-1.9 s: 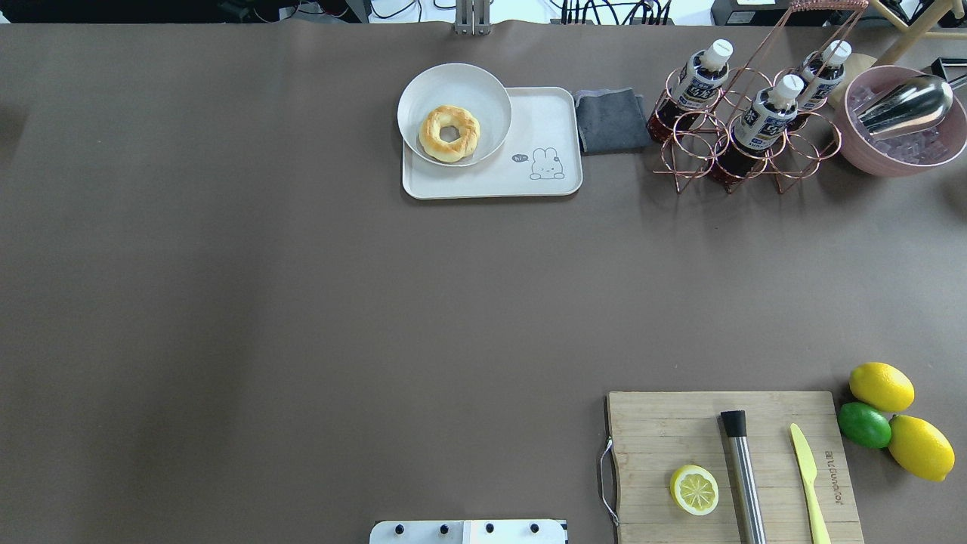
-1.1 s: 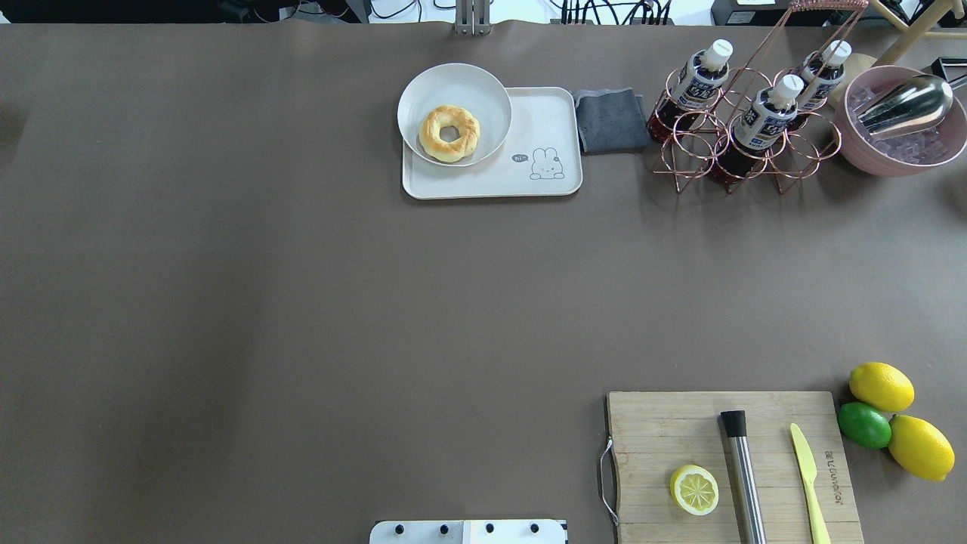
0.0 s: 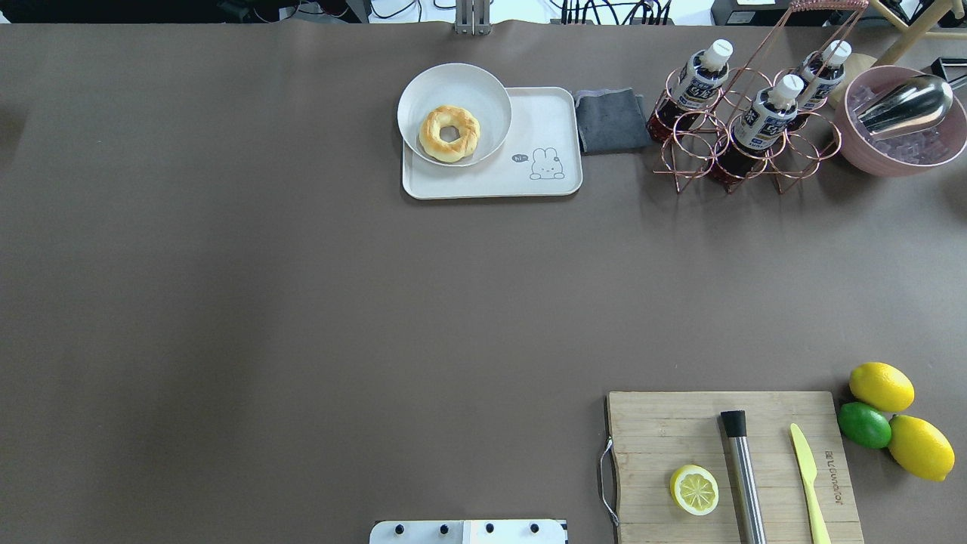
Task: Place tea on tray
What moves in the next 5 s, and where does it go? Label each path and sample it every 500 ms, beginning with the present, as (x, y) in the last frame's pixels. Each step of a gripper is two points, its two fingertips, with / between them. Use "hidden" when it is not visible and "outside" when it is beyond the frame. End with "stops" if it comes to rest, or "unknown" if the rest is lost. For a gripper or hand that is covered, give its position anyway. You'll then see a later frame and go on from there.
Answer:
tea bottle with white cap: (757, 133) (757, 133) (757, 133) (757, 133) (757, 133) (757, 133) (757, 133) (757, 133) (757, 133) (757, 130) (769, 103)
robot's right gripper: outside outside outside (919, 142)/outside (823, 125)/(883, 117) (784, 118)/(834, 111) (767, 112)/(814, 104) (757, 101)/(797, 95) (758, 96)/(793, 91) (766, 90)/(785, 88) (801, 49)/(821, 48)

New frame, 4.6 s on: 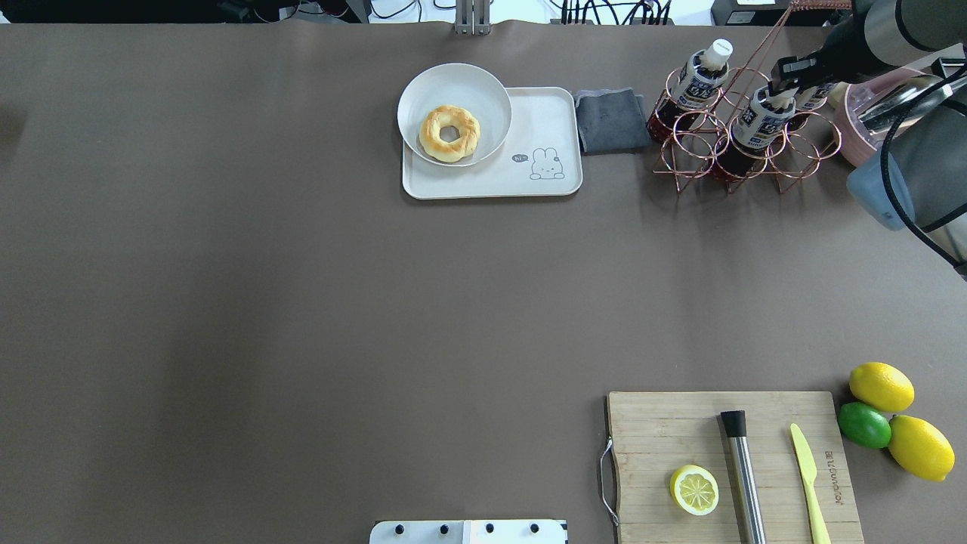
tea bottle with white cap: (757, 128) (773, 95) (790, 61) (727, 73) (614, 113) (528, 202) (497, 252) (477, 276) (474, 284) hidden hidden
robot's right gripper: (770, 82)/(790, 80) (812, 38)/(832, 38) outside outside (568, 88)/(594, 90) (494, 194)/(520, 195) (477, 232)/(502, 232) (462, 247)/(488, 247) (460, 256)/(485, 256) (459, 262)/(484, 262) (453, 261)/(488, 261)

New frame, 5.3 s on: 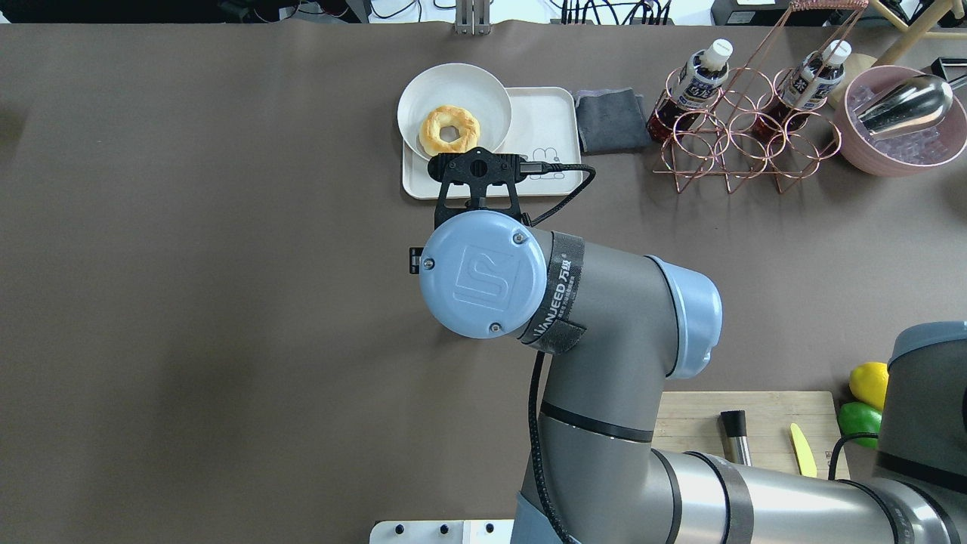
tea bottle with white cap: hidden hidden (462, 298) (462, 298) (462, 298) (462, 298) (462, 298) (462, 298) (462, 298) (462, 298) (477, 265)
robot's left gripper: outside outside/(14, 172) (141, 170)/(195, 174) (300, 188)/(374, 187) (396, 266)/(471, 265) (420, 277)/(492, 275) (429, 262)/(494, 260) (434, 262)/(492, 260) (438, 266)/(494, 264) (445, 269)/(490, 267) (459, 250)/(485, 249)
robot's right gripper: (437, 256)/(501, 255) (481, 199)/(555, 199) (615, 188)/(687, 179) (718, 194)/(784, 180) (804, 197)/(865, 181) (836, 205)/(891, 191) (842, 202)/(896, 188) stops

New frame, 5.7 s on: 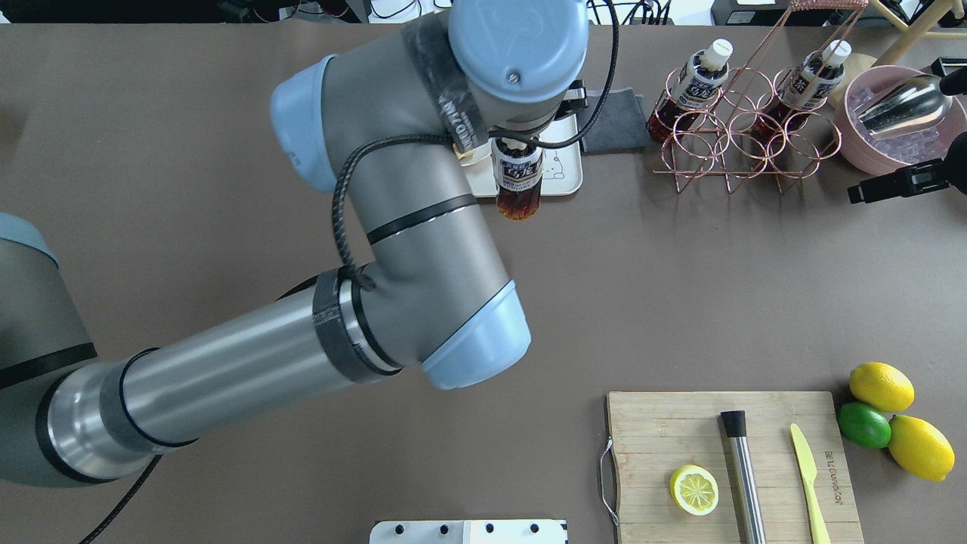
tea bottle with white cap: (518, 169) (550, 115) hidden hidden hidden hidden hidden (545, 106) stops
robot's left gripper: (512, 118)/(538, 113) (548, 47)/(572, 42) (539, 44)/(561, 41) (549, 67)/(571, 64) (558, 67)/(580, 64) (549, 61)/(599, 53) (542, 41)/(602, 32) (422, 85)/(488, 84) (205, 148)/(265, 162) outside/(51, 225) outside
robot's right gripper: (847, 197)/(902, 183) (853, 199)/(907, 186) (852, 199)/(906, 187) (851, 198)/(906, 187) (850, 198)/(904, 187) (850, 198)/(904, 187) (853, 200)/(907, 190) (916, 197)/outside outside outside outside

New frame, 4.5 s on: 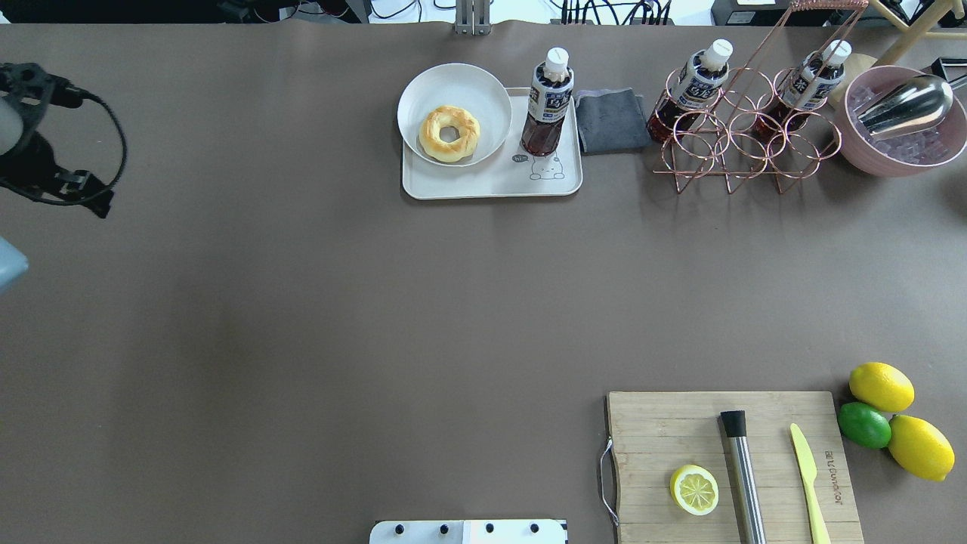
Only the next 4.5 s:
robot's left gripper: outside/(52, 224) outside outside outside outside outside outside stops

